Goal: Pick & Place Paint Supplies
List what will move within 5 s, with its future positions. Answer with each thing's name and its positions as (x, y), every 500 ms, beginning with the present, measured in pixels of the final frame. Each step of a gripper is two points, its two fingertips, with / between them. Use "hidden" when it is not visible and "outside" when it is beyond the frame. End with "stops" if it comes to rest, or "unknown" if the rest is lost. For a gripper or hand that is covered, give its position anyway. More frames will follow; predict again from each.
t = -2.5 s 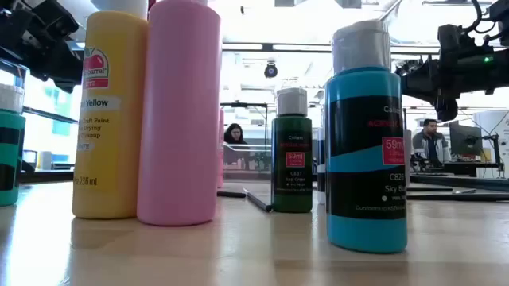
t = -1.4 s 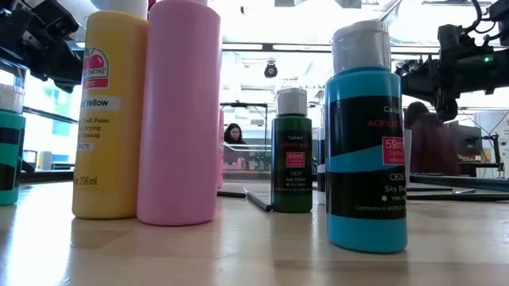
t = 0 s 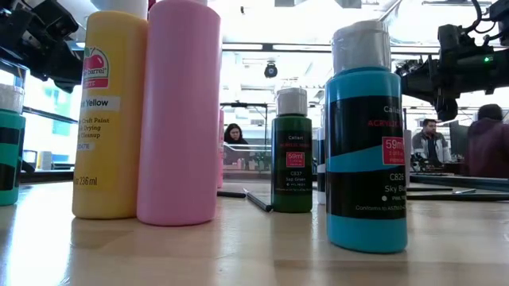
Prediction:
robot's right gripper: (388, 89)/(388, 89) (388, 89)/(388, 89) (388, 89)/(388, 89) (388, 89)/(388, 89) (388, 89)/(388, 89) (388, 89)/(388, 89) (388, 89)/(388, 89) (388, 89)/(388, 89) (387, 88)/(387, 88) (391, 76)/(391, 76) (391, 76)/(391, 76)

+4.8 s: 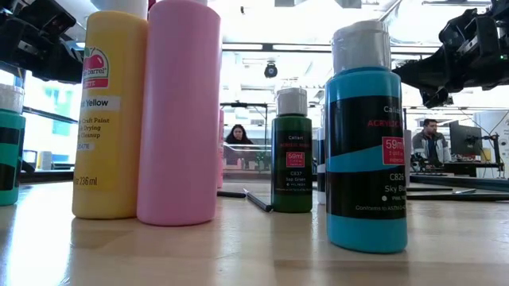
robot's left gripper: (109, 84)/(109, 84) (109, 83)/(109, 83) (123, 39)/(123, 39) (122, 41)/(122, 41) (123, 35)/(123, 35) (142, 40)/(142, 40) (144, 37)/(144, 37) (133, 31)/(133, 31) (147, 36)/(147, 36) (185, 64)/(185, 64) (198, 68)/(198, 68)
robot's right gripper: (391, 76)/(391, 76) (391, 76)/(391, 76) (391, 76)/(391, 76) (391, 76)/(391, 76) (390, 67)/(390, 67) (390, 55)/(390, 55) (380, 41)/(380, 41) (367, 49)/(367, 49) (353, 50)/(353, 50) stops

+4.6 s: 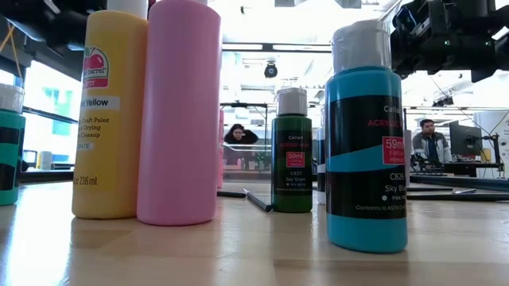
robot's left gripper: (192, 63)/(192, 63) (198, 70)/(198, 70) (191, 86)/(191, 86) (191, 94)/(193, 86) (195, 105)/(196, 95) (212, 113)/(215, 104) (217, 112)/(221, 103) (216, 114)/(220, 105) stops
robot's right gripper: (349, 54)/(349, 54) (349, 54)/(349, 54) (348, 56)/(348, 56) (348, 60)/(348, 60) (348, 63)/(348, 63) stops

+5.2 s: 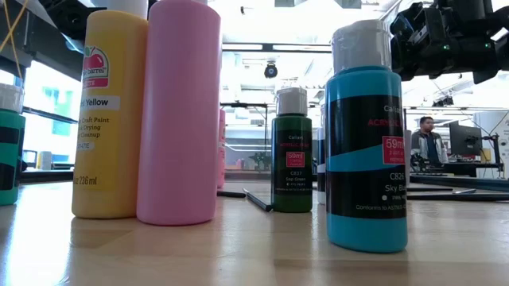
pink paint bottle: (211, 144) (214, 142) (214, 142) (220, 133) (228, 111) (232, 88) (233, 93) (236, 117) (236, 128) (235, 133) (235, 139)
robot's left gripper: (216, 113)/(219, 108) (218, 111)/(221, 104) (217, 111)/(220, 106) (221, 104)/(224, 99) (234, 80)/(236, 74) (233, 61)/(238, 59) (237, 65)/(243, 64) (237, 93)/(244, 91) (236, 105)/(243, 104) (235, 105)/(242, 104) (238, 120)/(246, 120)

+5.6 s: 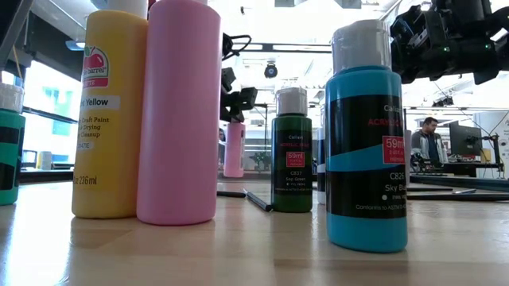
robot's left gripper: (234, 121)/(242, 121) (233, 122)/(241, 122) (231, 124)/(241, 123) (231, 119)/(246, 119) (235, 114)/(249, 114) (253, 90)/(266, 91) (270, 89)/(272, 89) (276, 90)/(276, 90) (252, 79)/(252, 79) (246, 65)/(246, 65) (210, 55)/(210, 55)

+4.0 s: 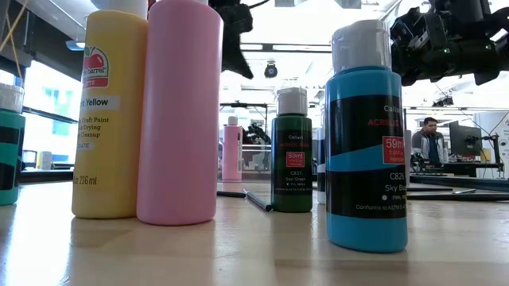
robot's left gripper: (252, 79)/(252, 79) (246, 65)/(246, 65) (210, 55)/(210, 55) (164, 4)/(164, 4) outside outside (147, 5)/(147, 5) outside (121, 19)/(87, 4) (142, 1)/outside (166, 21)/outside

